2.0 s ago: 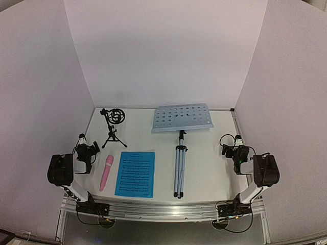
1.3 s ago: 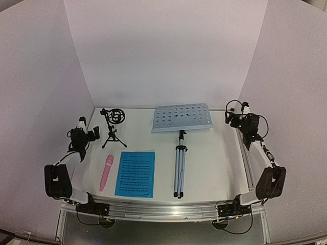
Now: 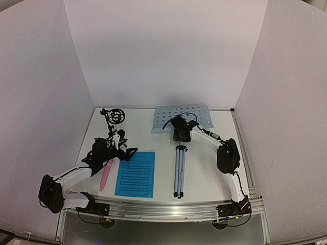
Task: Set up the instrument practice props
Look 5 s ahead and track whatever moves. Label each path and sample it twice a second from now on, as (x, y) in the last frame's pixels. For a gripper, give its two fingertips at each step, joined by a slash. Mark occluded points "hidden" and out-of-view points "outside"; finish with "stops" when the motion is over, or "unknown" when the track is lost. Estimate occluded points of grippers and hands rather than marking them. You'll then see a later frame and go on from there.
light blue music stand: (182, 134) (182, 134) (182, 134) (181, 134) (181, 129) (180, 108) (180, 88) (175, 78) (174, 81) (179, 86) (178, 86)
left gripper: (137, 149)/(127, 139) (137, 146)/(126, 137) (137, 146)/(126, 137) (136, 146)/(126, 137) (139, 145)/(129, 135) (152, 140)/(143, 129) (165, 134)/(158, 123) (173, 127)/(168, 120) (172, 124)/(170, 123) (175, 129)/(174, 127) (173, 128)/(172, 127)
right gripper: (176, 140)/(185, 140) (177, 143)/(186, 143) (178, 143)/(185, 143) (178, 143)/(184, 143) (177, 140)/(183, 140) (175, 128)/(180, 128) (172, 115)/(178, 115) (169, 110)/(175, 109) (169, 113)/(175, 113) (172, 117)/(178, 115) (170, 117)/(181, 111)

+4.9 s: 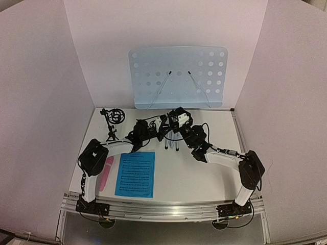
light blue music stand: (178, 86) (177, 87) (177, 87) (180, 87) (183, 90) (189, 94) (193, 92) (190, 87) (184, 84) (178, 83) (174, 82)
left gripper: (173, 128)/(172, 127) (174, 128)/(173, 127) (173, 128)/(172, 127) (172, 129)/(171, 127) (174, 134)/(173, 133) (175, 140)/(175, 138) (176, 137)/(176, 135) (174, 131)/(173, 130) (169, 129)/(168, 128) (165, 128)/(165, 127) (163, 127)/(162, 126)
right gripper: (169, 115)/(180, 109) (177, 127)/(185, 125) (175, 128)/(178, 127) (175, 128)/(177, 127) (181, 133)/(182, 132) (188, 140)/(189, 139) (191, 137)/(192, 136) (190, 132)/(191, 130) (185, 130)/(186, 129) (182, 130)/(183, 128) (179, 129)/(180, 127)

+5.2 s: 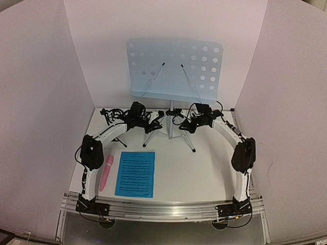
black microphone tripod stand: (113, 125) (107, 122) (111, 125) stops
left gripper: (162, 127)/(162, 126) (152, 117)/(149, 111) (161, 116)/(158, 107) (170, 111)/(168, 102) (177, 108)/(175, 101) (178, 106)/(177, 101) stops
right gripper: (179, 129)/(180, 127) (182, 126)/(183, 124) (182, 126)/(183, 124) (182, 126)/(183, 124) (181, 126)/(182, 125) (179, 127)/(180, 126) (179, 128)/(180, 126) (183, 124)/(183, 122) (186, 120)/(187, 118) (184, 117)/(186, 111) (181, 111)/(183, 104)

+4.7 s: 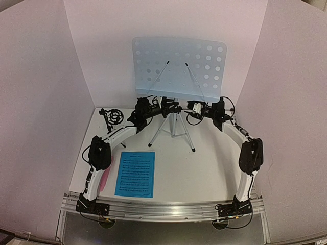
right gripper: (184, 111)/(187, 102) (179, 111)/(180, 106) (179, 110)/(179, 107) (178, 109)/(179, 107) (179, 109)/(180, 108) (177, 117)/(178, 116) (180, 116)/(180, 114) (186, 107)/(186, 106) (181, 111)/(181, 105) (178, 109)/(178, 107) (178, 109)/(178, 105)

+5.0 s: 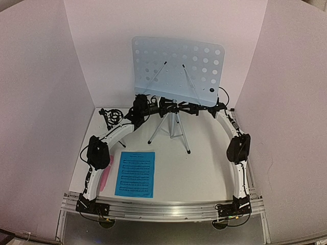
right gripper: (178, 109)/(178, 105) (177, 109)/(177, 106) (177, 109)/(177, 107) (176, 109)/(176, 107) (176, 112)/(175, 107) (180, 112)/(179, 105) (183, 115)/(185, 107) (181, 114)/(184, 104) (178, 112)/(179, 105) (176, 109)/(176, 107) (176, 109)/(176, 107)

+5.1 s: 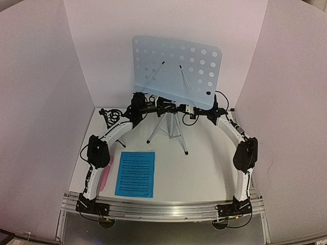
right gripper: (176, 109)/(176, 107) (176, 108)/(176, 109) (176, 107)/(176, 109) (175, 107)/(175, 109) (175, 107)/(175, 110) (176, 106)/(177, 117) (185, 104)/(188, 108) (183, 103)/(183, 110) (177, 105)/(177, 112) (174, 106)/(174, 111) (174, 107)/(174, 109)

